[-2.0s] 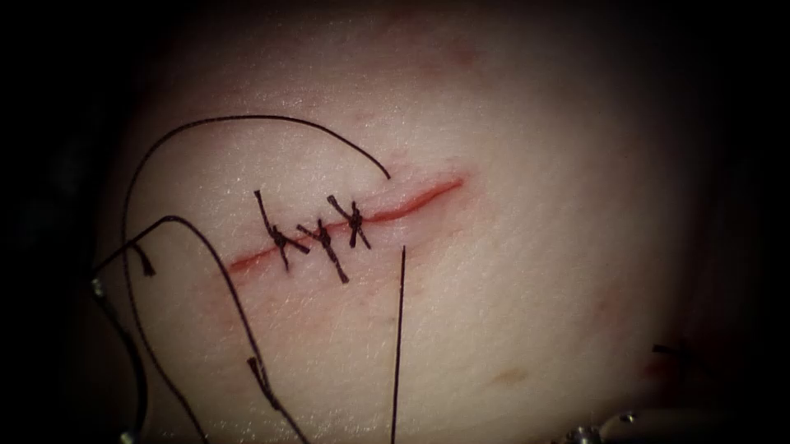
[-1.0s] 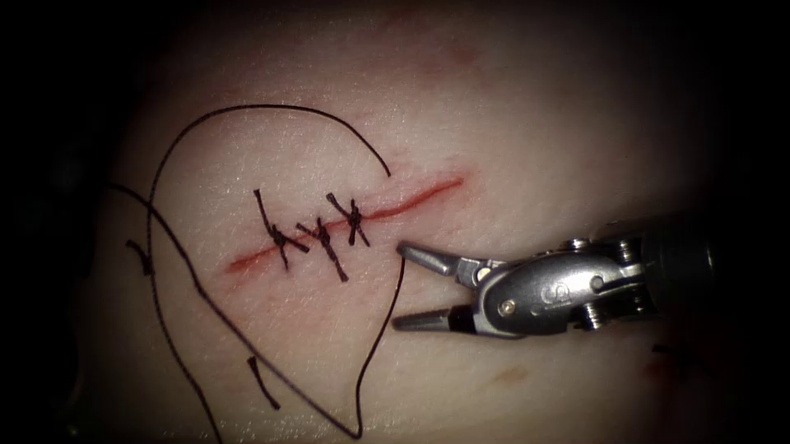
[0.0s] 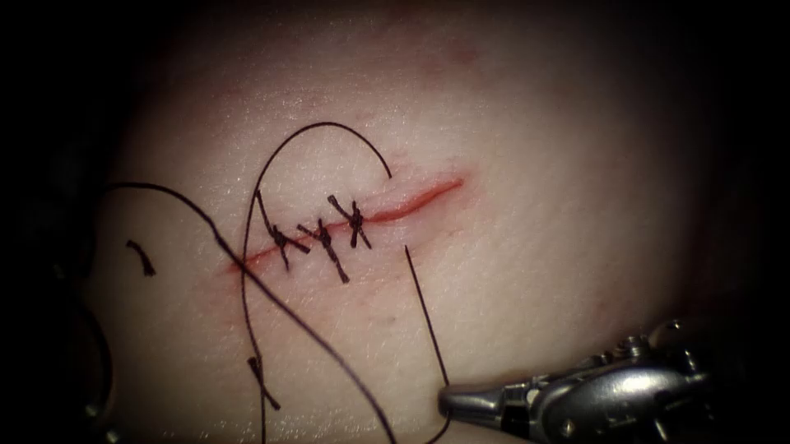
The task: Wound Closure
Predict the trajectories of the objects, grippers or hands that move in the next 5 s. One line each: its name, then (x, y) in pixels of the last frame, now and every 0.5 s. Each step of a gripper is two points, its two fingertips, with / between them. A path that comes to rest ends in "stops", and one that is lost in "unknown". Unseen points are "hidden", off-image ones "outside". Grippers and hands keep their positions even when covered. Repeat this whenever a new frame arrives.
black suture thread: (296, 277) (296, 296) (333, 259) (364, 251) (384, 254) (389, 271) (426, 308) (401, 327) (420, 345) (403, 342) (390, 340)
curved metal needle: (96, 345) (109, 348) hidden hidden hidden (191, 425) hidden hidden hidden hidden hidden
left gripper: (90, 407)/(100, 419) (105, 414)/(115, 425) outside outside outside outside outside outside outside outside outside
right gripper: (441, 395)/(441, 408) outside (452, 279)/(453, 361) (517, 228)/(513, 314) (559, 197)/(554, 287) (568, 197)/(565, 292) (639, 207)/(654, 298) (605, 243)/(623, 318) (606, 176)/(612, 254) (614, 163)/(622, 238) (598, 158)/(608, 231)

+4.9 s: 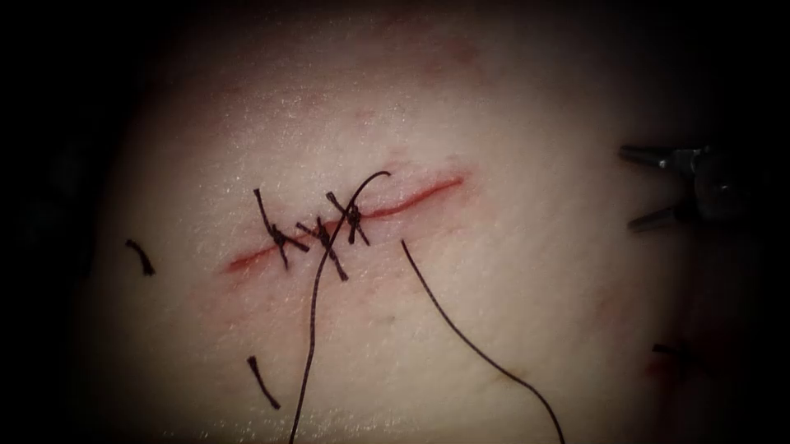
black suture thread: (389, 339) (392, 343) (391, 345) (377, 345) (378, 345) (379, 345) (378, 312) (377, 278) stops
right gripper: (620, 152)/(630, 224) (513, 185)/(522, 259) (421, 214)/(429, 288) (392, 224)/(399, 295) (389, 226)/(396, 296) (386, 228)/(393, 297) outside outside (446, 369)/(459, 410) (419, 257)/(430, 335) (411, 231)/(419, 304)

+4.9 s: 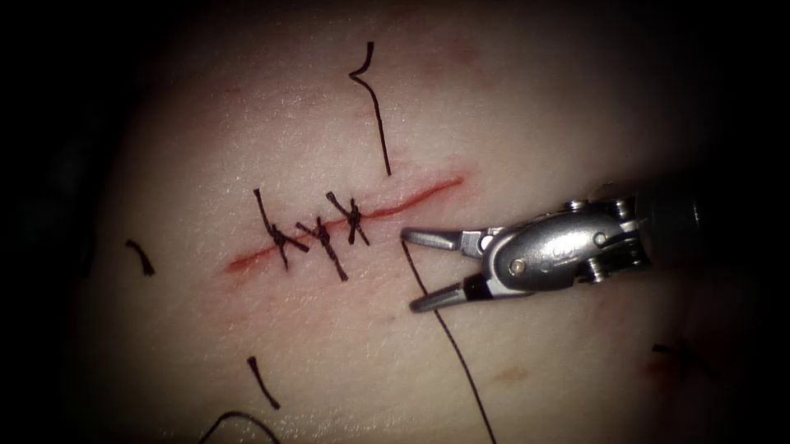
black suture thread: (377, 277) (377, 277) (377, 277) (379, 271) (379, 271) (379, 281) (378, 299) (377, 316) (374, 321) (371, 309) (375, 311)
right gripper: (402, 234)/(411, 307) (444, 218)/(452, 291) (403, 224)/(411, 295) (386, 261)/(388, 274) (407, 328)/(410, 340) (417, 377)/(420, 391) (447, 289)/(441, 328) (476, 201)/(463, 265) (479, 139)/(460, 215) (455, 123)/(435, 195) (489, 142)/(469, 216)

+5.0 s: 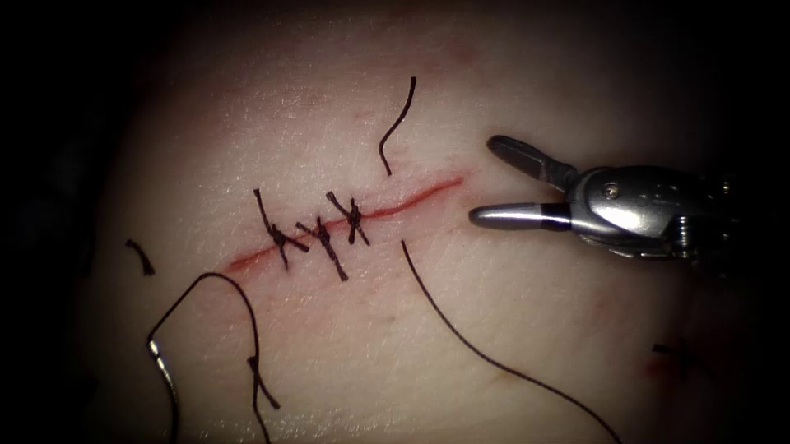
left gripper: outside outside (204, 418)/(244, 442) (383, 413)/(421, 442) (480, 389)/(515, 442) (531, 380)/(559, 442) (581, 385)/(599, 442) (590, 393)/(595, 406) (565, 408)/(571, 422) (572, 405)/(588, 439) (585, 379)/(617, 442)
right gripper: (489, 142)/(469, 216) (492, 153)/(473, 227) (501, 160)/(485, 234) (514, 166)/(499, 241) (523, 170)/(508, 245) (527, 176)/(513, 250) (526, 181)/(511, 257) (522, 183)/(507, 258) stops

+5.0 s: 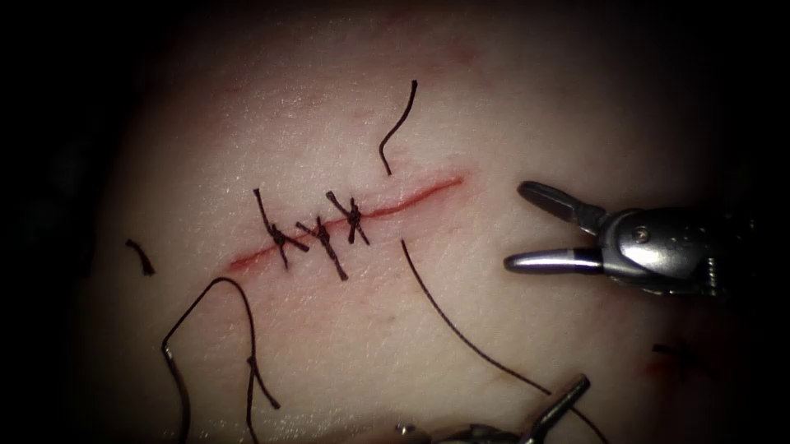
black suture thread: (375, 311) (375, 311) (352, 316) (345, 316) (343, 316) (343, 316) (355, 308) (395, 290) (410, 280) (395, 280) (371, 283)
left gripper: (585, 379)/(617, 442) (630, 412)/(633, 427) (549, 398)/(552, 416) (526, 409)/(527, 427) (518, 405)/(520, 424) (510, 405)/(512, 424) (490, 369)/(525, 442) (507, 296)/(541, 403) (565, 308)/(580, 395) (548, 342)/(558, 406) (513, 381)/(520, 422)
right gripper: (518, 187)/(505, 263) (515, 190)/(500, 266) (518, 190)/(506, 269) (436, 272)/(445, 350) (399, 319)/(417, 396) (358, 350)/(383, 423) (394, 312)/(396, 326) (431, 211)/(432, 223) (424, 173)/(425, 185) (422, 176)/(423, 189) (421, 189)/(422, 202)

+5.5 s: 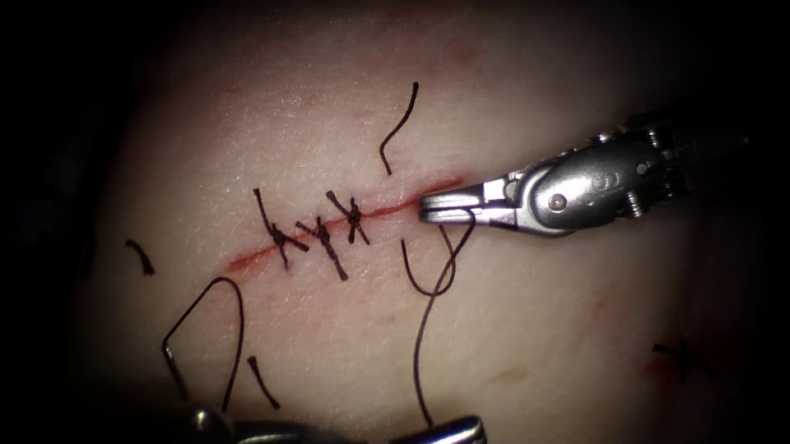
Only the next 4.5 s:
black suture thread: (348, 286) (337, 284) (326, 282) (327, 279) (336, 275) (344, 276) (350, 280) (348, 287) (341, 286) (336, 281)
left gripper: (478, 421)/(483, 438) (367, 417)/(374, 435) (257, 413)/(265, 432) (249, 377)/(258, 397) (304, 318)/(311, 339) (362, 312)/(366, 331) (409, 341)/(411, 359) (412, 312)/(412, 333) (394, 244)/(393, 265) (379, 194)/(377, 213)
right gripper: (421, 202)/(421, 216) (453, 216)/(453, 229) (485, 229)/(486, 242) (417, 204)/(417, 217) (365, 221)/(365, 233) (350, 215)/(348, 252) (331, 190)/(325, 269) (322, 220)/(326, 305) (317, 262)/(338, 343) (315, 287)/(348, 365)

